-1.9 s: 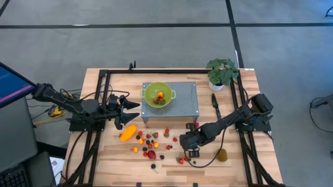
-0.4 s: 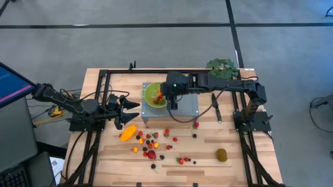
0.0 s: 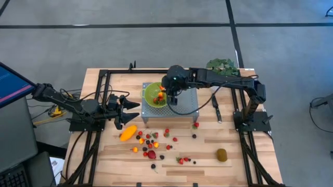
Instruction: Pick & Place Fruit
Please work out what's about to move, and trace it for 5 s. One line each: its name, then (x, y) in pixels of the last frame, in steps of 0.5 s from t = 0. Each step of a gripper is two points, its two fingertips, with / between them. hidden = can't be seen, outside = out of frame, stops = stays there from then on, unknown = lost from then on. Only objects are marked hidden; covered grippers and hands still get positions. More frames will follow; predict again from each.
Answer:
orange-red cherry: (162, 88) (163, 90) (163, 96) stops
robot's right gripper: (162, 91)/(162, 88) (163, 94)/(164, 90) (163, 96)/(164, 89) (177, 101)/(178, 94) (190, 123)/(190, 118) (192, 138)/(192, 133) (194, 141)/(195, 135) (192, 139)/(194, 132) (192, 140)/(194, 133) stops

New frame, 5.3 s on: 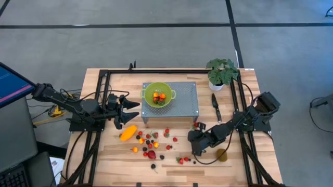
blackberry: hidden (174, 133) (167, 105) (166, 98) stops
robot's right gripper: (190, 141)/(190, 137) (175, 139)/(174, 135) (164, 106)/(164, 102) (164, 94)/(165, 89) (164, 97)/(165, 90) (181, 110)/(183, 102) (196, 129)/(197, 124) (198, 128)/(200, 124) (194, 127)/(198, 120) stops

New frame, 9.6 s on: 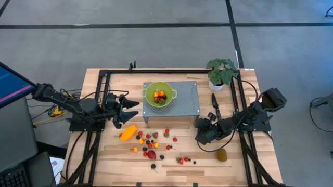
strawberry with green leaves: (197, 125) (190, 137) (174, 131) (165, 100) (163, 94) (164, 95) (165, 97) stops
robot's right gripper: (197, 128)/(199, 124) (192, 140)/(193, 136) (173, 135)/(173, 130) (163, 99)/(164, 94) (163, 95)/(164, 91) (163, 97)/(164, 90) (167, 103)/(168, 94) (176, 127)/(176, 118) (182, 143)/(181, 136) (180, 148)/(180, 142) (177, 142)/(177, 136)

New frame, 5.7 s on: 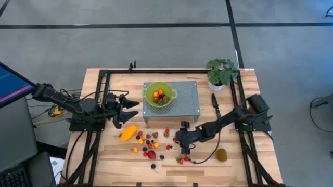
red raspberry: (175, 139) (175, 139) hidden hidden hidden hidden (158, 94) stops
robot's right gripper: (175, 142)/(175, 136) (174, 142)/(174, 137) (174, 141)/(174, 138) (167, 142)/(167, 138) (156, 124)/(155, 120) (159, 95)/(159, 92) (161, 95)/(161, 92) (161, 97)/(162, 90) (170, 106)/(170, 99) (178, 135)/(177, 129) (179, 153)/(177, 147)

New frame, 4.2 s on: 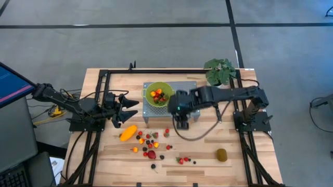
robot's right gripper: (173, 117)/(173, 111) (180, 144)/(179, 139) (175, 151)/(174, 146) (168, 140)/(167, 136) (168, 136)/(168, 132) (176, 148)/(175, 144) (205, 150)/(206, 148) (222, 156)/(225, 152) (217, 157)/(225, 152) stops

